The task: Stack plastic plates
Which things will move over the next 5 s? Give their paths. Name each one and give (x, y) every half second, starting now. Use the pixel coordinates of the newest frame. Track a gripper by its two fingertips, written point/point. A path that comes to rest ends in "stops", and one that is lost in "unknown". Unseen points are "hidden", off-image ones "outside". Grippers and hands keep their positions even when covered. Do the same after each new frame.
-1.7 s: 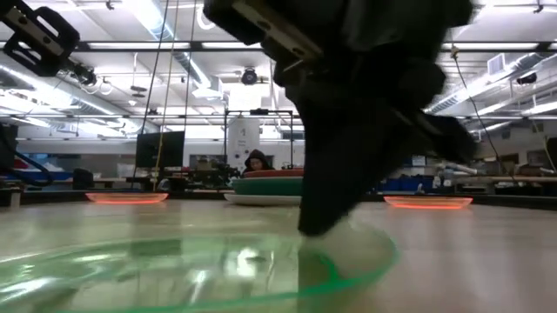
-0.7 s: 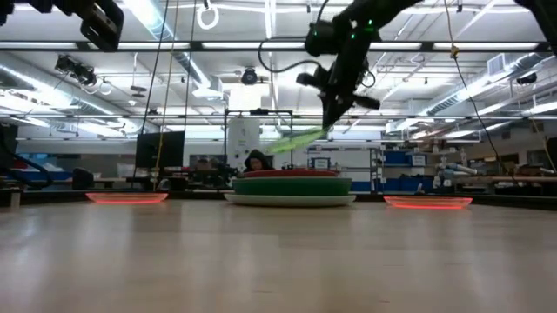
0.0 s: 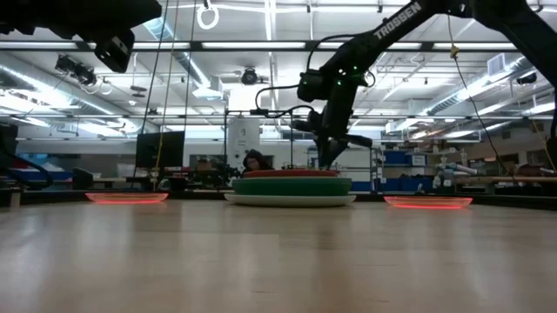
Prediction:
translucent orange plate: (427, 202) (427, 202) (427, 202) (428, 202) (431, 202) (437, 202) (409, 173) (333, 144) hidden hidden hidden
robot's left gripper: (158, 8)/(157, 7) (157, 10)/(157, 10) (157, 15)/(157, 14) (188, 39)/(187, 38) stops
robot's right gripper: (319, 168)/(322, 169) (324, 149)/(335, 152) (403, 145)/(410, 141) (418, 191)/(421, 182) (427, 206)/(429, 199) (436, 207)/(437, 204) (423, 176)/(423, 176) (333, 126)/(333, 126) (306, 158)/(306, 158) (309, 175)/(308, 174) (307, 173)/(306, 171)

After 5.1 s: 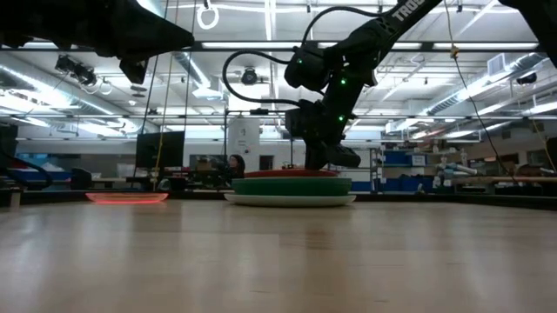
translucent orange plate: (127, 197) (127, 197) (127, 197) (127, 197) (128, 198) (129, 198) (135, 192) (181, 163) (228, 133) (268, 151) (282, 169)
robot's left gripper: (191, 38)/(191, 37) (195, 72)/(195, 71) (188, 138)/(191, 135) (163, 173)/(171, 173) (162, 186)/(171, 188) (161, 197)/(170, 199) (152, 198)/(159, 201) (171, 188)/(172, 188) (245, 114)/(245, 114) (292, 141)/(292, 141) (306, 170)/(306, 170)
robot's right gripper: (308, 173)/(306, 171) (297, 141)/(293, 133) (293, 81)/(291, 73) (302, 24)/(298, 19) (306, 14)/(302, 11) (296, 15)/(294, 12) (296, 15)/(294, 12) (298, 11)/(296, 8) outside outside outside

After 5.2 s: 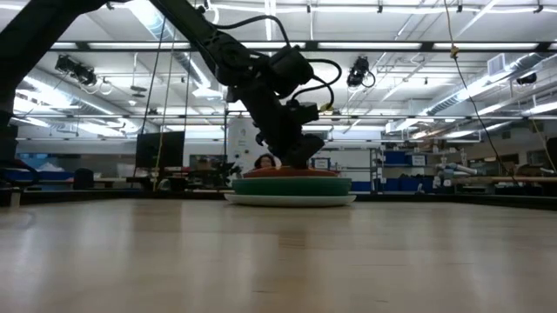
robot's left gripper: (306, 171)/(306, 171) (315, 166)/(315, 166) (314, 165)/(316, 165) (298, 144)/(304, 145) (165, 74)/(169, 65) outside outside outside outside outside outside

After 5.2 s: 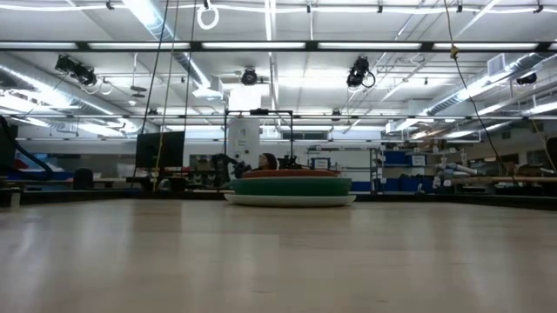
translucent orange plate: hidden (116, 187) (159, 154) (195, 126) (202, 123) (222, 124) (281, 128) (293, 144) (285, 164) (284, 171) (284, 170)
robot's left gripper: outside (43, 180)/(41, 181) (136, 149)/(135, 149) (133, 108)/(133, 108) (146, 105)/(146, 105) (155, 90)/(125, 90) outside (108, 72)/(86, 75) (145, 155)/(121, 168) (148, 48)/(132, 24) (197, 46)/(183, 20)
robot's right gripper: outside outside (352, 69)/(322, 45) (297, 123)/(279, 100) (288, 132)/(282, 126) (296, 131)/(295, 131) (335, 101)/(335, 101) (311, 136)/(311, 136) (305, 169)/(305, 168) (301, 170)/(300, 167) (299, 170)/(295, 161)

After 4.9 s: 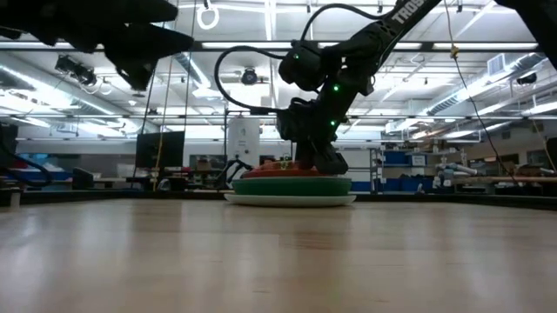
robot's left gripper: (190, 42)/(175, 15) outside outside outside outside (176, 6)/outside (162, 33)/(152, 17) (161, 56)/(151, 40) (149, 49)/(134, 32) (137, 50)/(121, 34) (137, 44)/(121, 28)
robot's right gripper: (300, 170)/(296, 162) (298, 162)/(293, 150) (298, 159)/(295, 147) (307, 79)/(309, 80) (354, 56)/(350, 65) (363, 14)/(359, 23) (362, 16)/(361, 20) (380, 40)/(380, 41) (406, 42)/(406, 43) (442, 36)/(441, 37) (434, 51)/(434, 51)

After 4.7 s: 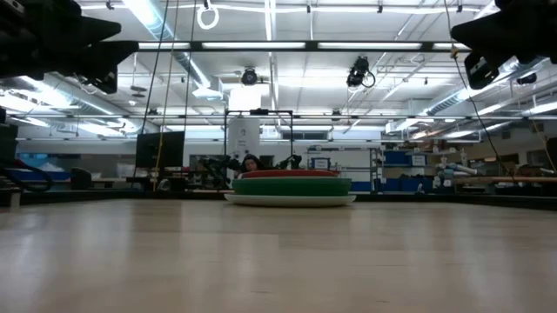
robot's left gripper: (137, 45)/(121, 30) (137, 44)/(121, 29) (137, 58)/(121, 42) (133, 53)/(115, 37) (132, 55)/(114, 40) (132, 58)/(114, 44) stops
robot's right gripper: (450, 35)/(449, 36) (421, 61)/(421, 62) (431, 67)/(431, 67) (441, 69)/(441, 69) (455, 70)/(454, 70) (432, 85)/(432, 85) stops

